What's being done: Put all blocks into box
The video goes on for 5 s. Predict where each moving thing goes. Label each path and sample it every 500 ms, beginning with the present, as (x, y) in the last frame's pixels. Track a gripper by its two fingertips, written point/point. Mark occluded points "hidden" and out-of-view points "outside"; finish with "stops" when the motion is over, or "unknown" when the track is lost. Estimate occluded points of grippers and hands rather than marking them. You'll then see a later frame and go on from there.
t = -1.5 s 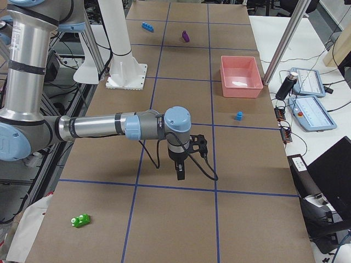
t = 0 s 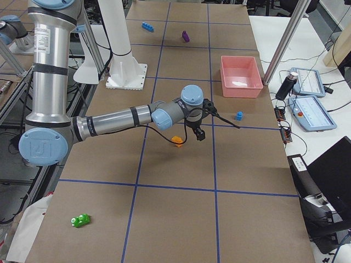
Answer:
orange block: (177, 141) (177, 141) (177, 141) (178, 141) (179, 141) (188, 134) (209, 114) (240, 85) (247, 79) (241, 84) (241, 84)
robot's left gripper: outside outside outside outside outside outside outside outside outside outside (203, 3)/(197, 6)
robot's right gripper: (188, 123)/(196, 137) (183, 123)/(181, 137) (180, 133)/(173, 145) (180, 134)/(173, 144) (179, 139)/(173, 146) (183, 136)/(182, 141) (212, 108)/(213, 113) (240, 82)/(242, 86) (247, 73)/(248, 76) (243, 72)/(244, 79) (242, 70)/(245, 78)

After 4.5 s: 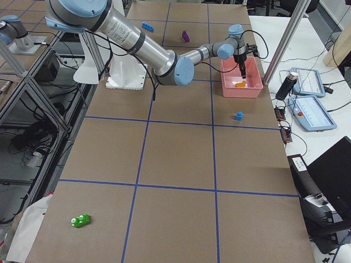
purple block: (185, 36) (185, 36) (185, 36) (185, 36) (185, 36) (185, 36) (188, 37) (194, 38) (209, 42) (223, 50) (226, 60)
robot's left gripper: outside (203, 2)/(197, 5) (198, 18)/(192, 20) (194, 26)/(186, 30) (191, 32)/(183, 36) (189, 34)/(181, 37) (187, 36)/(184, 37) (191, 37)/(189, 38) (206, 41)/(205, 42) (227, 50)/(228, 52) (234, 56)/(235, 58)
robot's right gripper: (243, 72)/(244, 79) (242, 70)/(245, 78) (240, 82)/(244, 92) (237, 92)/(241, 104) (237, 92)/(241, 104) (237, 92)/(241, 104) (237, 93)/(241, 105) (237, 96)/(242, 107) (241, 101)/(246, 113) (247, 104)/(251, 116) (244, 105)/(248, 116)

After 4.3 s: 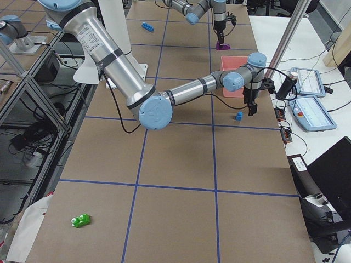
purple block: (223, 47) (225, 57) (228, 67) (229, 74) stops
small blue block: (239, 116) (239, 116) (239, 116) (239, 116) (239, 116) (240, 115) (253, 92) hidden hidden hidden hidden
robot's left gripper: (220, 46)/(221, 49) (234, 54)/(235, 57) (232, 56)/(234, 61) (232, 54)/(234, 62) (231, 55)/(233, 63) (230, 56)/(231, 64) (228, 54)/(229, 61) (226, 45)/(224, 52) (222, 41)/(219, 46) (205, 39)/(201, 44) (179, 35)/(173, 40)
robot's right gripper: (245, 104)/(250, 115) (245, 105)/(250, 116) (242, 106)/(245, 117) (241, 109)/(242, 120) (240, 113)/(241, 123) (243, 112)/(243, 116) (258, 89)/(258, 93) (253, 71)/(253, 75) (250, 65)/(249, 74) (247, 67)/(247, 77) (241, 82)/(243, 93)

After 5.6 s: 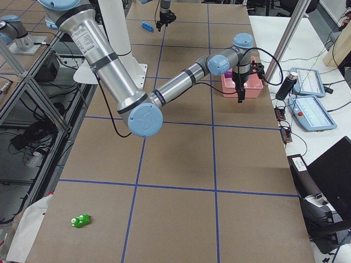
long blue block: (148, 27) (148, 27) (148, 27) (149, 28) (155, 32) (160, 36) (177, 43) (192, 49) hidden hidden hidden
robot's left gripper: (164, 27)/(158, 31) (155, 24)/(148, 28) (152, 26)/(145, 30) (150, 28)/(145, 31) (150, 29)/(147, 30) (161, 35)/(159, 37) (180, 44)/(179, 46) (208, 49)/(209, 51) (231, 49)/(232, 51) (240, 49)/(241, 51) (238, 48)/(239, 54)
robot's right gripper: (236, 92)/(239, 103) (235, 93)/(238, 105) (234, 93)/(237, 105) (234, 92)/(237, 104) (234, 92)/(238, 104) (234, 93)/(237, 105) (234, 94)/(237, 107) (233, 96)/(237, 108) (234, 97)/(237, 109) (233, 98)/(236, 110) (229, 103)/(233, 115)

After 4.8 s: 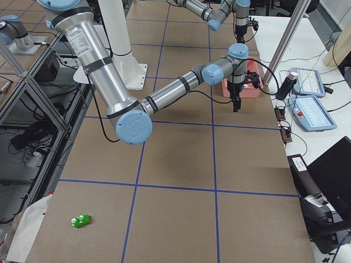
green block: (81, 221) (81, 221) (81, 221) (81, 221) (81, 221) (81, 221) (81, 221) (81, 221) (88, 220) (108, 217) (132, 207)
robot's left gripper: (239, 49)/(240, 53) (238, 46)/(237, 52) (237, 34)/(234, 39) (236, 22)/(231, 27) (231, 20)/(225, 25) (227, 19)/(222, 24) stops
robot's right gripper: (232, 99)/(236, 111) (223, 110)/(227, 122) (194, 132)/(198, 145) (157, 155)/(160, 171) (114, 179)/(115, 197) (88, 202)/(88, 221) (81, 208)/(81, 228) (83, 210)/(84, 225) (88, 215)/(88, 222) (102, 214)/(103, 221) (141, 207)/(143, 214)

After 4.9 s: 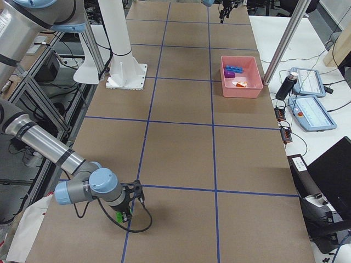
green block: (123, 215) (163, 178) (202, 142) (234, 106) (244, 78) (247, 69) (236, 77) stops
robot's left gripper: (226, 19)/(221, 24) (227, 15)/(223, 20) (224, 2)/(221, 7) outside outside outside outside outside outside outside outside
robot's right gripper: (129, 209)/(131, 216) (184, 189)/(186, 196) (224, 143)/(227, 150) (238, 103)/(240, 108) (249, 75)/(250, 79) (252, 67)/(252, 71) (247, 65)/(247, 71) (251, 62)/(251, 71) (259, 67)/(261, 76) (259, 86)/(263, 97) (245, 127)/(251, 143)

